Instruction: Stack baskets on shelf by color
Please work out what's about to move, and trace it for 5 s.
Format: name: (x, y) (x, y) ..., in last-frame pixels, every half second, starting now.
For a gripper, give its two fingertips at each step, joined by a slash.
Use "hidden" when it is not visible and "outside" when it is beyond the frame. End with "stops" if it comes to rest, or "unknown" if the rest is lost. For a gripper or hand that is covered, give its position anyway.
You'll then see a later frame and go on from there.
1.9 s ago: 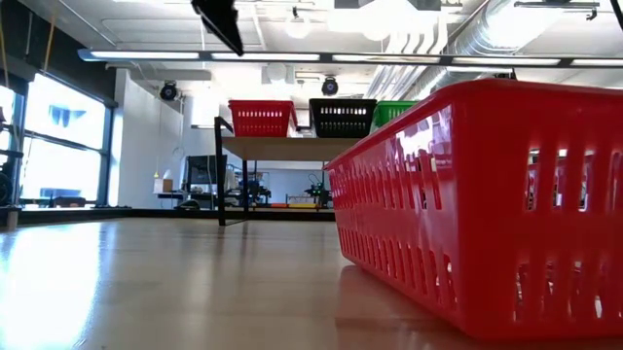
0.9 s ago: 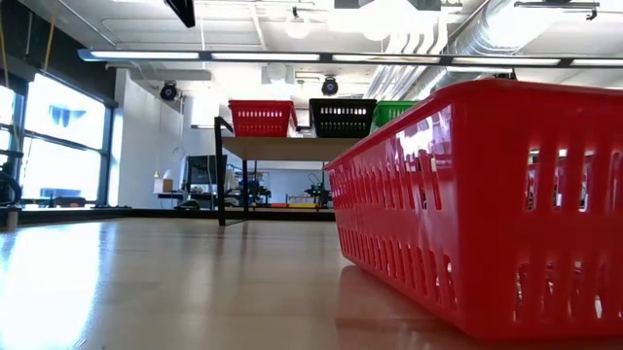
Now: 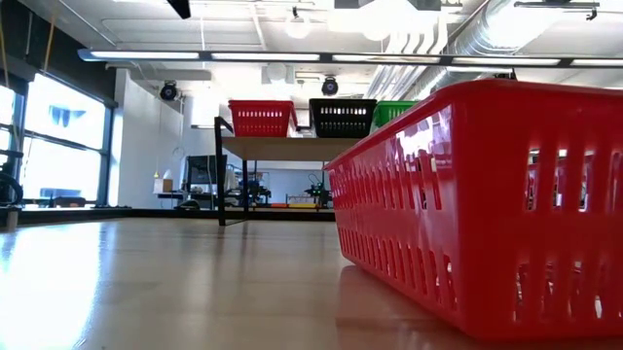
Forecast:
green plastic basket: hidden hidden hidden hidden (501, 41) (463, 53) (426, 66) (404, 83) (405, 95) (406, 97) (406, 110)
robot's left gripper: (188, 22)/(181, 8) (188, 22)/(181, 8) (189, 22)/(182, 8) (193, 23)/(188, 12) (204, 35)/(199, 28) (209, 50)/(206, 47) (209, 55)/(209, 52) stops
robot's right gripper: outside outside outside outside outside outside (400, 40)/(400, 40) (403, 76)/(403, 76) (407, 93)/(407, 93) (407, 94)/(407, 94) (404, 89)/(404, 89)

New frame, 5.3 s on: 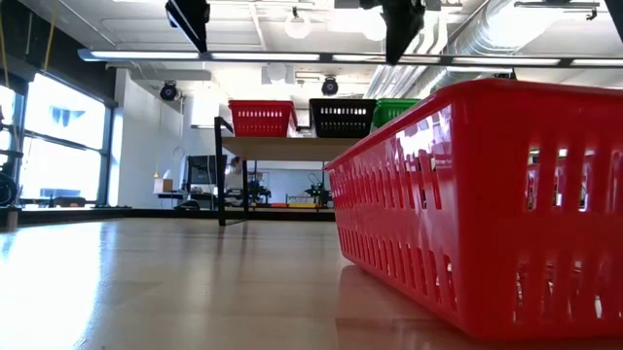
black plastic basket: hidden hidden hidden hidden hidden hidden hidden hidden hidden (83, 85) (121, 83)
robot's left gripper: (205, 53)/(206, 44) (169, 24)/(156, 6) outside outside outside outside outside outside outside outside (128, 114)/(128, 114)
robot's right gripper: (389, 63)/(392, 65) (376, 22)/(382, 29) outside outside outside outside outside outside outside outside outside

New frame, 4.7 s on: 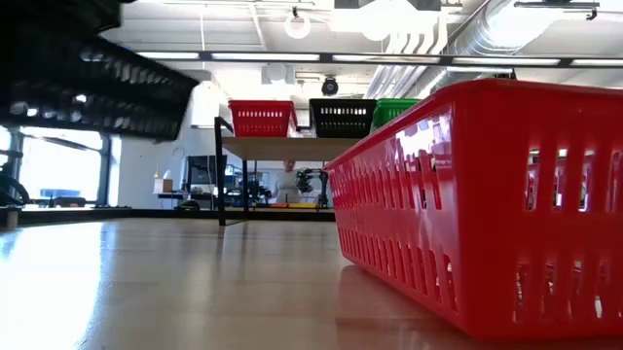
black plastic basket: (83, 85) (146, 83) (205, 70) (255, 60) (266, 58) (284, 58) (299, 78) (343, 87) (333, 44) (344, 22) (354, 0)
robot's left gripper: (61, 124)/(61, 124) (156, 119)/(156, 119) (226, 109)/(226, 109) (245, 103)/(245, 103) (253, 99)/(253, 99) (265, 91)/(266, 91) (260, 94)/(272, 83) (259, 100)/(276, 84) (255, 57)/(265, 40) (233, 16)/outside (229, 19)/(234, 3)
robot's right gripper: outside outside outside (246, 2)/(245, 14) (278, 36)/(277, 46) (302, 53)/(302, 55) (315, 60)/(315, 60) (359, 63)/(359, 63) (347, 15)/(347, 15) outside outside

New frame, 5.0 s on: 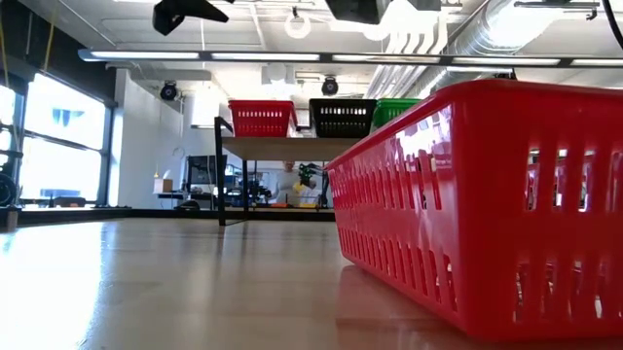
black plastic basket: (354, 0) (350, 15) (346, 30) (343, 55) (342, 78) (341, 88) (339, 97) (339, 103) (340, 107) (341, 113) (341, 119)
robot's left gripper: (229, 19)/(234, 3) (226, 31)/(234, 18) (225, 35)/(232, 23) (221, 38)/(230, 27) (220, 40)/(229, 28) (220, 40)/(229, 29) (220, 40)/(230, 28) (219, 40)/(229, 29) (222, 39)/(230, 27) (224, 37)/(232, 25) (218, 44)/(226, 33)
robot's right gripper: outside (346, 19)/(346, 19) (352, 28)/(352, 28) (359, 57)/(359, 57) (352, 76)/(352, 76) (351, 85)/(351, 85) (348, 96)/(348, 96) (348, 90)/(349, 90) (341, 74)/(345, 76) (339, 95)/(344, 96) (336, 90)/(342, 92)

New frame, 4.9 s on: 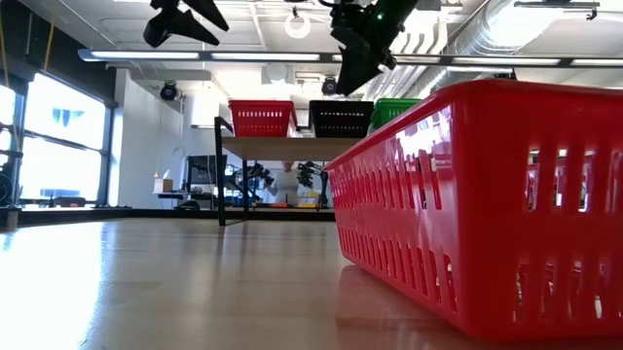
red plastic basket: (501, 207) (501, 207) (501, 207) (501, 207) (501, 207) (509, 208) (494, 207) (395, 167) (268, 90) (214, 66) (207, 63)
robot's left gripper: (220, 41)/(228, 29) (211, 48)/(218, 37) (207, 51)/(212, 38) (202, 52)/(207, 38) (199, 44)/(204, 30) (191, 30)/(193, 13) (190, 38)/(191, 21) (183, 39)/(180, 23) (173, 26)/(159, 12) (163, 14)/(140, 3) (177, 36)/(159, 34)
robot's right gripper: (337, 92)/(343, 94) (335, 61)/(341, 65) (362, 17)/(366, 31) (429, 27)/(438, 45) (471, 89)/(489, 102) (495, 192)/(514, 192) (480, 211)/(481, 211) (390, 165)/(390, 165) (306, 91)/(306, 91) (270, 72)/(270, 72) (261, 65)/(261, 65)

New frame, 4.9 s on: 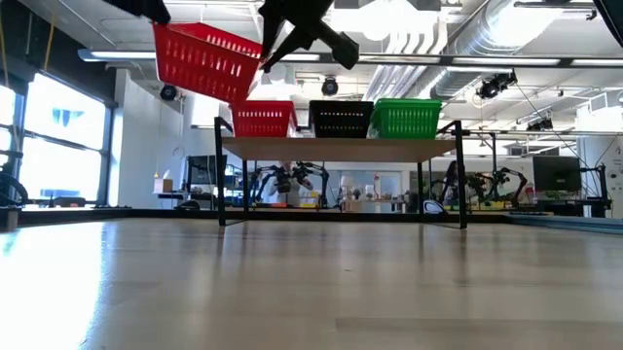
red plastic basket: (207, 62) (203, 65) (199, 67) (194, 75) (187, 87) (199, 62) (229, 30) (252, 41) (261, 70) (267, 94) (267, 102)
robot's left gripper: (170, 25)/(149, 19) (195, 74)/(183, 81) (185, 90)/(183, 91) (182, 84)/(181, 85) (177, 78)/(177, 78) (182, 48)/(182, 48) (221, 9)/(221, 9) (254, 25)/(254, 25) (260, 56)/(260, 56) (266, 80)/(266, 80) (266, 88)/(266, 89)
robot's right gripper: (262, 66)/(262, 66) (254, 61)/(254, 61) (251, 60)/(251, 60) (249, 60)/(249, 60) (241, 59)/(255, 70) (261, 12)/(279, 29) outside outside outside outside/(343, 8) (333, 1)/(344, 9)

